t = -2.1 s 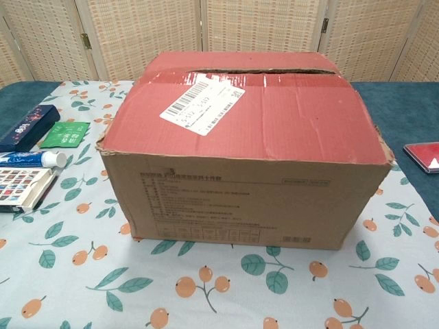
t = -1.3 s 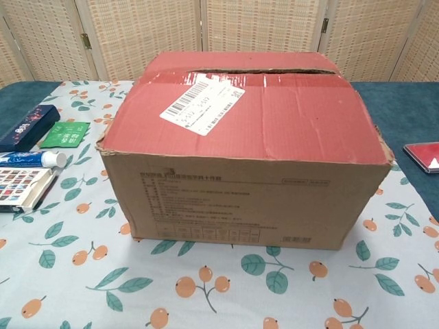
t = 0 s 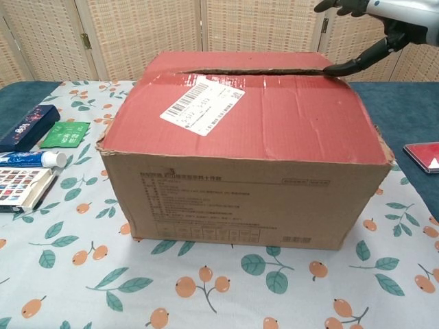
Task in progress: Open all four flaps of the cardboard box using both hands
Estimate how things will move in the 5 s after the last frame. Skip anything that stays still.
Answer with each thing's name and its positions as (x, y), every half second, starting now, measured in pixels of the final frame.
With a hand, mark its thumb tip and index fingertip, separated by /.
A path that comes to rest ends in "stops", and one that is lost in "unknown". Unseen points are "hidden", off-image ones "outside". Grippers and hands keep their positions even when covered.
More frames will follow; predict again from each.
cardboard box with red flaps: (244, 148) (244, 148) (244, 145) (245, 138) (245, 141) (245, 147) (245, 147) (245, 147) (245, 147) (245, 147) (246, 143)
right robot hand: (324, 71)/(315, 10) (313, 81)/(303, 24) (300, 37)/(295, 0) outside outside outside outside (367, 0)/(336, 13) (351, 13)/(321, 33) (345, 7)/(310, 30) outside

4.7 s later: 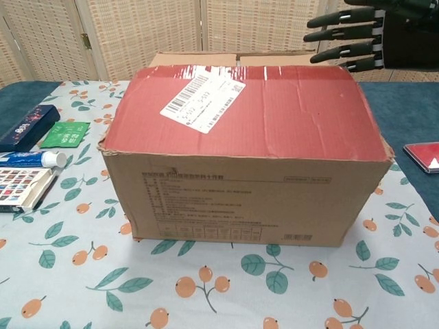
cardboard box with red flaps: (245, 147) (246, 140) (246, 144) (243, 168) (241, 184) (241, 184) (241, 184) (241, 184) (249, 183) (258, 181) (264, 177)
right robot hand: (345, 1)/(307, 25) outside outside (380, 0)/(330, 41) (358, 13)/(331, 19) (274, 48)/(276, 35) (219, 78)/(236, 74) (208, 93)/(226, 90) (233, 82)/(248, 79) (269, 42)/(285, 50) (328, 0)/(340, 5)

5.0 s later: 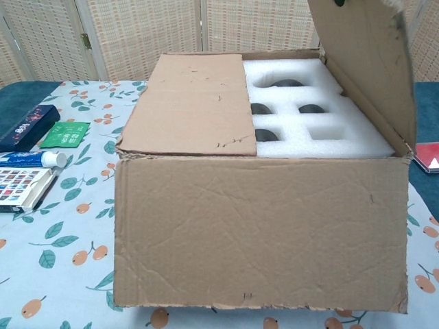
cardboard box with red flaps: (264, 177) (266, 177) (263, 182) (262, 183) (262, 183) (262, 183) (262, 183) (262, 183) (262, 183) (260, 182) (249, 177)
left robot hand: outside outside outside (0, 40)/(28, 62) (92, 59)/(118, 75) (158, 74)/(176, 89) (205, 73)/(221, 87) (238, 84)/(250, 97) (241, 91)/(252, 102) (229, 86)/(244, 91) (204, 49)/(222, 52)

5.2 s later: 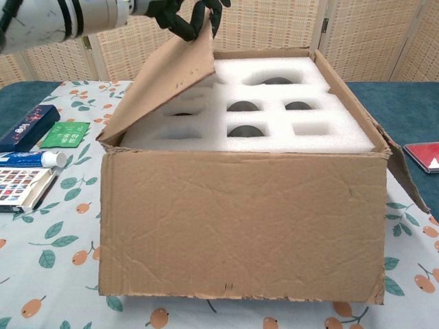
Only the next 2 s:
left robot hand: (194, 34)/(213, 37) (132, 0)/(149, 3) outside outside outside

